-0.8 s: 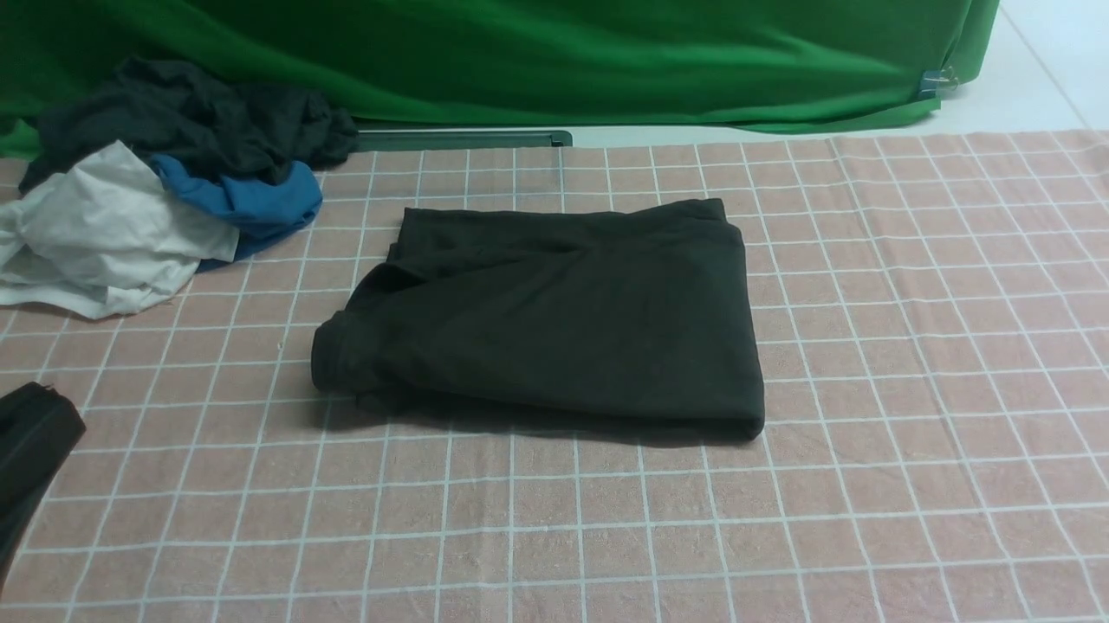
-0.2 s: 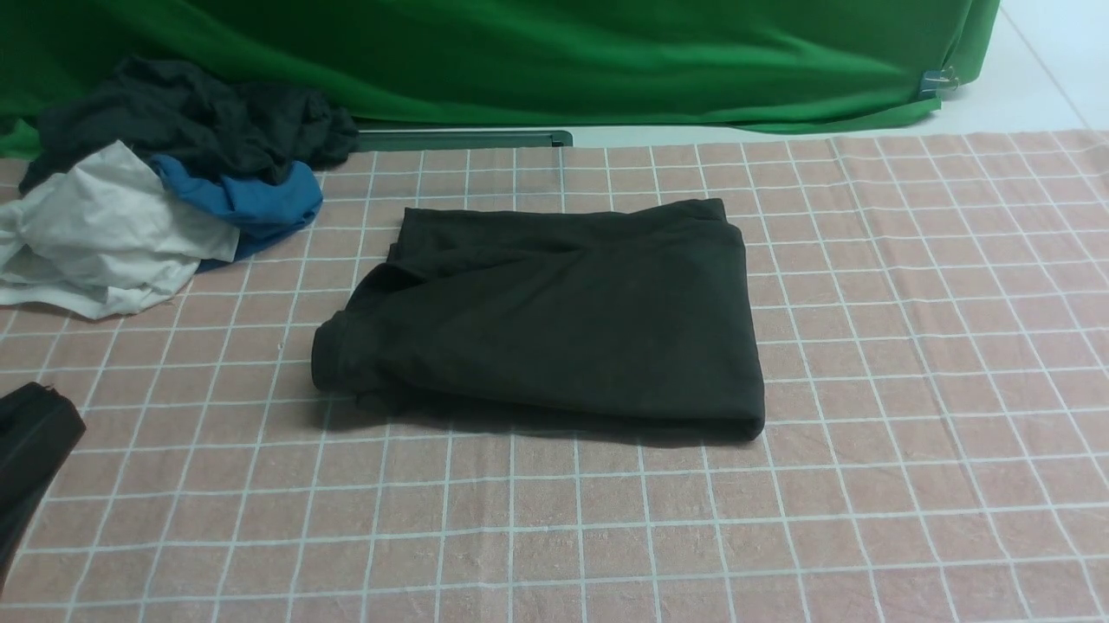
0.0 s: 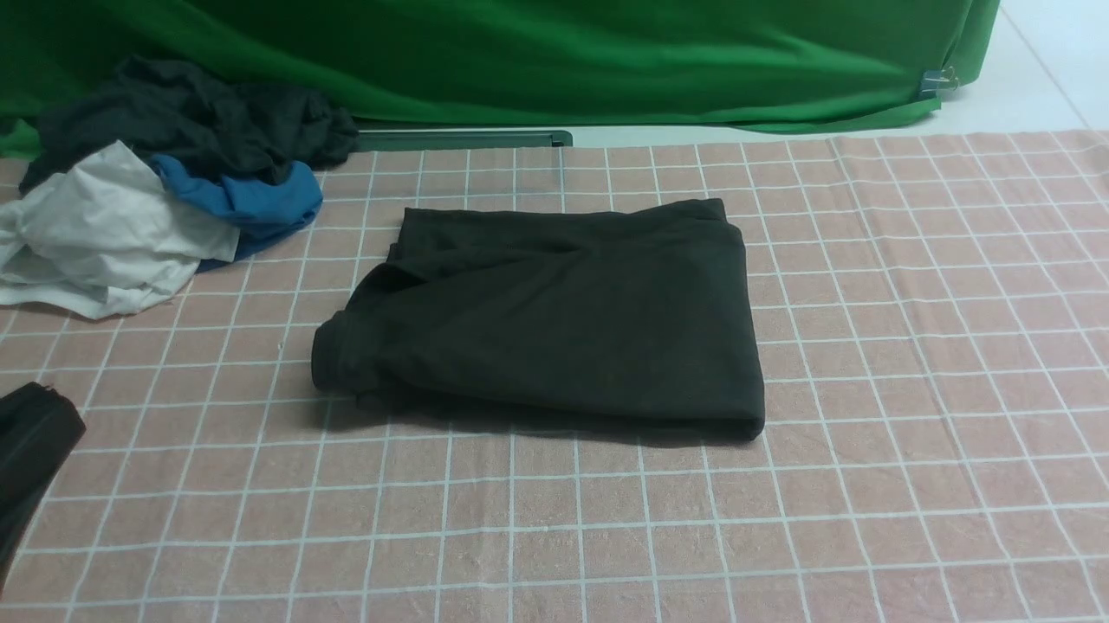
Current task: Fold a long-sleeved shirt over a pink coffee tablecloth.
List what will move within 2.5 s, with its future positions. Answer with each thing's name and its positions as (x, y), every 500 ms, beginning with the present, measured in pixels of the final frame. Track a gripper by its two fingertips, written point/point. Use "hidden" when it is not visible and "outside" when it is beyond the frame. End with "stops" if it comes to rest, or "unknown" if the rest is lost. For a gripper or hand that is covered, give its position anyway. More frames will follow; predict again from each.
robot's left gripper: (45, 410)/(49, 413) (36, 392)/(40, 394) (54, 526)/(58, 526) (66, 525)/(70, 526) stops

